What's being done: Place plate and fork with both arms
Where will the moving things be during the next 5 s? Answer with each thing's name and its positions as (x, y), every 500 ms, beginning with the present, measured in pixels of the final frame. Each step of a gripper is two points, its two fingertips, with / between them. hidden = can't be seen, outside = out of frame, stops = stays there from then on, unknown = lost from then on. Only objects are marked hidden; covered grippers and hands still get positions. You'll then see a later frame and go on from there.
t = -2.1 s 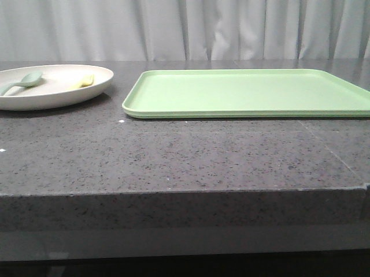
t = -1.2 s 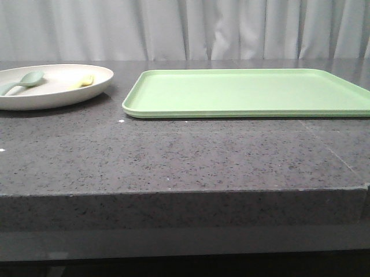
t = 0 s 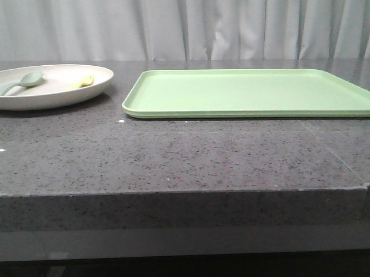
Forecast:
cream round plate: (44, 87) (44, 87) (44, 87) (44, 87) (44, 87) (44, 87) (44, 87) (44, 86) (46, 84) (61, 72) (105, 59)
yellow plastic fork: (80, 84) (80, 84) (80, 84) (80, 84) (80, 84) (80, 84) (80, 84) (80, 84) (81, 83) (94, 75) (140, 61)
pale green spoon: (21, 83) (21, 83) (21, 83) (21, 83) (21, 83) (21, 83) (21, 83) (21, 83) (23, 79) (38, 65) (83, 54)
robot's left gripper: outside outside outside outside outside outside outside outside outside outside (46, 52)/(48, 51)

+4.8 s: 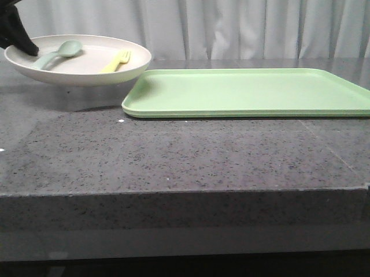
cream round plate: (78, 60) (148, 57) (211, 66) (238, 83) stops
yellow plastic fork: (115, 63) (181, 59) (240, 69) (265, 86) stops
pale green spoon: (57, 55) (126, 52) (179, 62) (203, 79) stops
robot's left gripper: (22, 51)/(23, 51) (95, 51)/(96, 51) (154, 67)/(156, 66) (174, 82)/(175, 81) (169, 83)/(180, 77) (164, 65)/(183, 55) (146, 2)/outside outside outside outside outside

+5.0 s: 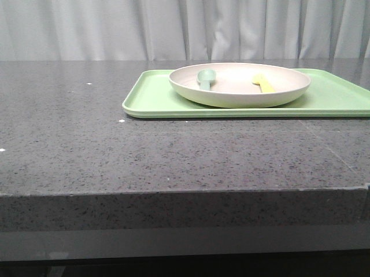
yellow plastic fork: (265, 86) (265, 86) (265, 86) (265, 86) (265, 86) (265, 86) (263, 86) (263, 75) (264, 48) (310, 14) (318, 43)
robot's right gripper: outside outside (284, 17)/(329, 17) (256, 53)/(293, 53) (254, 76)/(277, 76) (258, 78)/(275, 79) (258, 81)/(270, 81) (258, 75)/(267, 75) (256, 48)/(265, 48) outside/(329, 1) (331, 70)/(341, 71)

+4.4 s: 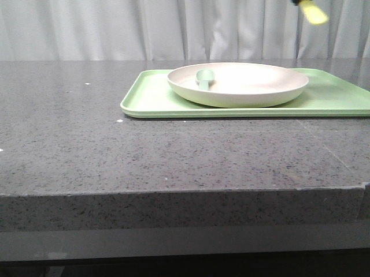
yellow plastic fork: (308, 7) (316, 36) (325, 65) (334, 93) stops
robot's right gripper: outside (336, 55)/(347, 56) (324, 86)/(335, 87) (321, 72)/(346, 73) outside outside outside outside outside stops

